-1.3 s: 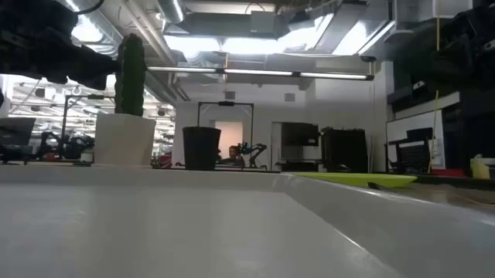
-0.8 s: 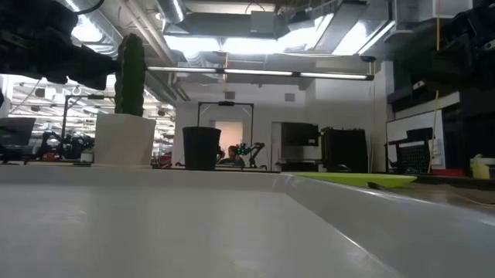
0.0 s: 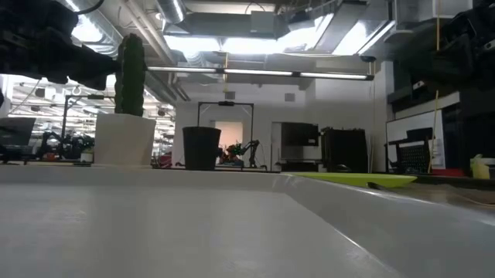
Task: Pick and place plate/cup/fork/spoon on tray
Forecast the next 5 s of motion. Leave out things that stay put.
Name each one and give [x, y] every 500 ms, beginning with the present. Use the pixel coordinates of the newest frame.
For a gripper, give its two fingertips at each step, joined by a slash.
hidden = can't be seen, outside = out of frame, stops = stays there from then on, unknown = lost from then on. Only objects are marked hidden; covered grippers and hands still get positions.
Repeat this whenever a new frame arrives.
robot's left gripper: [119, 65]/[112, 62] [125, 65]/[120, 65] [129, 66]/[125, 63] [128, 69]/[124, 65] [134, 67]/[133, 66] [126, 19]/[126, 15] [174, 36]/[175, 33] [214, 61]/[216, 60] [217, 73]/[219, 73] [215, 90]/[217, 88] [226, 94]/[229, 91]
robot's right gripper: [401, 64]/[400, 64] [401, 52]/[400, 53] [401, 47]/[400, 48] [404, 27]/[403, 28] [408, 16]/[406, 18] outside [351, 23]/[351, 24] [350, 57]/[350, 57] [351, 53]/[350, 54] [351, 57]/[351, 58] [352, 61]/[352, 62]

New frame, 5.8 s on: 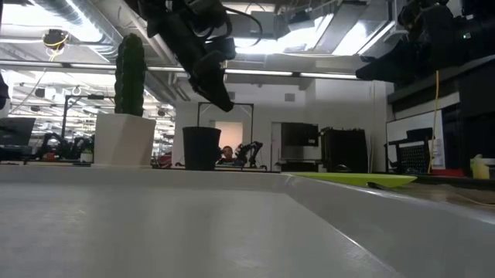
black cup: [201, 148] [201, 148] [201, 148] [201, 148] [201, 148] [200, 148] [195, 125] [187, 86] [179, 47] [101, 78] [23, 110]
robot's left gripper: [227, 110]/[229, 109] [218, 116]/[220, 115] [212, 117]/[214, 118] [207, 119]/[208, 120] [201, 121]/[202, 123] [203, 141]/[204, 144] [206, 145]/[206, 145] [227, 78]/[227, 78] [178, 48]/[178, 48] [44, 56]/[44, 56] outside
robot's right gripper: [355, 74]/[355, 75] [355, 74]/[355, 75] [355, 74]/[355, 75] [356, 78]/[356, 79] [357, 81]/[357, 82] [357, 81]/[357, 82] [357, 81]/[357, 82] [357, 81]/[357, 82] [365, 85]/[365, 86] [366, 85]/[366, 86] [367, 89]/[367, 90]

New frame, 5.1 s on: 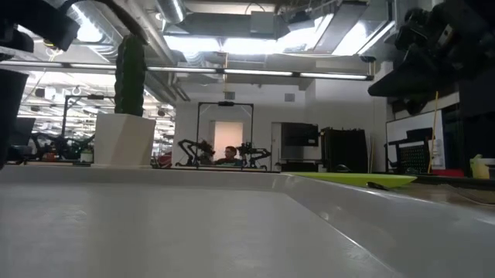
black cup: [8, 116] [6, 117] [5, 118] [5, 126] stops
robot's left gripper: outside outside outside outside outside outside outside outside [2, 29]/outside [29, 59]/[19, 53] outside
robot's right gripper: [368, 92]/[368, 93] [370, 97]/[370, 98] [371, 100]/[371, 101] [374, 99]/[374, 100] [376, 99]/[376, 100] [376, 99]/[376, 100] [376, 99]/[376, 100] [376, 99]/[376, 100] [376, 99]/[376, 100] [380, 109]/[380, 110] [386, 121]/[386, 121]

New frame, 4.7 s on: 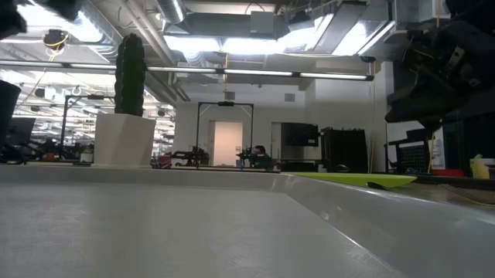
robot's left gripper: outside outside [56, 79]/[52, 80] [143, 34]/[139, 36] [129, 24]/[128, 23] [115, 49]/[115, 51] [127, 60]/[127, 57] [126, 64]/[125, 61] [129, 57]/[127, 53] stops
robot's right gripper: [386, 120]/[386, 121] [386, 121]/[386, 121] [386, 121]/[386, 121] [380, 118]/[380, 118] [367, 109]/[368, 109] [350, 67]/[350, 68] [300, 28]/[300, 29] [345, 119]/[345, 119] [349, 130]/[349, 130] [341, 120]/[342, 124] [322, 140]/[324, 143]

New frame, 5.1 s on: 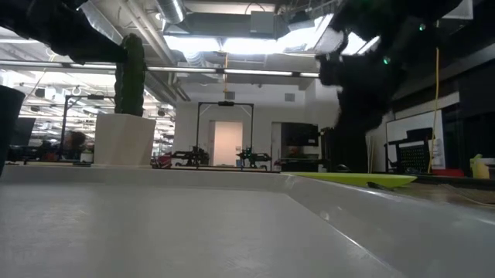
lime green plate: [350, 180] [350, 178] [351, 177] [351, 175] [334, 178] [247, 193] [160, 209] [125, 215] stops
robot's left gripper: [129, 56]/[127, 54] [129, 56]/[127, 54] [129, 56]/[127, 54] [129, 56]/[127, 54] [129, 56]/[127, 54] [127, 55]/[125, 52] [127, 56]/[125, 52] [124, 56]/[120, 50] [128, 44]/[123, 38] stops
robot's right gripper: [331, 154]/[333, 157] [349, 188]/[347, 184] [345, 183]/[345, 177] [352, 187]/[352, 180] [312, 145]/[312, 145] outside outside outside [315, 140]/[315, 140] outside [252, 67]/[252, 68]

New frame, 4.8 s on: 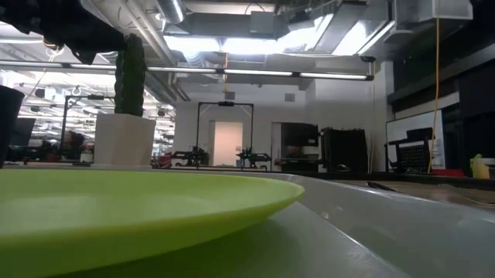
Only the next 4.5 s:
lime green plate: [124, 215] [124, 215] [124, 215] [117, 213] [96, 205] [81, 197] stops
robot's right gripper: outside [323, 76]/[323, 78] [359, 179]/[359, 179] [344, 220]/[344, 220] [229, 231]/[231, 231] [196, 211]/[198, 211] [360, 59]/[360, 59] [393, 26]/[393, 26] outside outside

